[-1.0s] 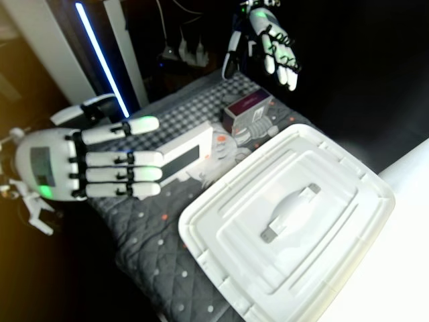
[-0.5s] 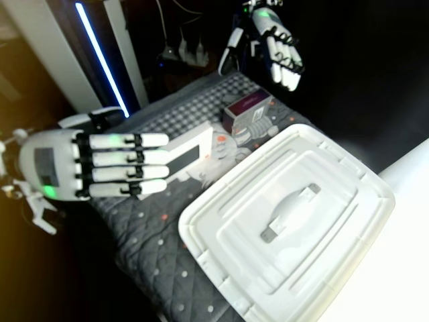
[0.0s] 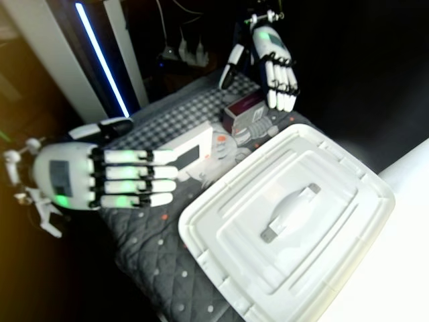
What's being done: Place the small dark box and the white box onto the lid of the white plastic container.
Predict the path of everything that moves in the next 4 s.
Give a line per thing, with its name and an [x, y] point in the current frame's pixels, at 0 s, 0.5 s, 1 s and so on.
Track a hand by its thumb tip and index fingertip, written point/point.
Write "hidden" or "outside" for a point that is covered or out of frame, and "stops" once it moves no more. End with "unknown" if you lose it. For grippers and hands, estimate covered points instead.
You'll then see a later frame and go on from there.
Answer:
small dark maroon box: [247, 111] [246, 112] [239, 107] [239, 107] [252, 107] [279, 117] [318, 131] [340, 155] [334, 156]
flat white box with dark panel: [173, 160] [173, 160] [164, 156] [162, 158] [168, 151] [196, 152] [251, 160] [240, 198] [235, 209]
left robot hand: [132, 123]/[176, 156] [138, 130]/[182, 166] [131, 155]/[168, 162] [130, 155]/[166, 165] [136, 153]/[169, 164] [160, 156]/[194, 167] [221, 149]/[260, 161] [225, 152]/[298, 170] [192, 125]/[271, 119]
right robot hand: [222, 89]/[272, 107] [217, 96]/[261, 124] [230, 98]/[244, 119] [229, 98]/[242, 119] [244, 95]/[259, 118] [263, 111]/[288, 130] [298, 119]/[330, 145] [276, 134]/[374, 155] [268, 110]/[354, 106]

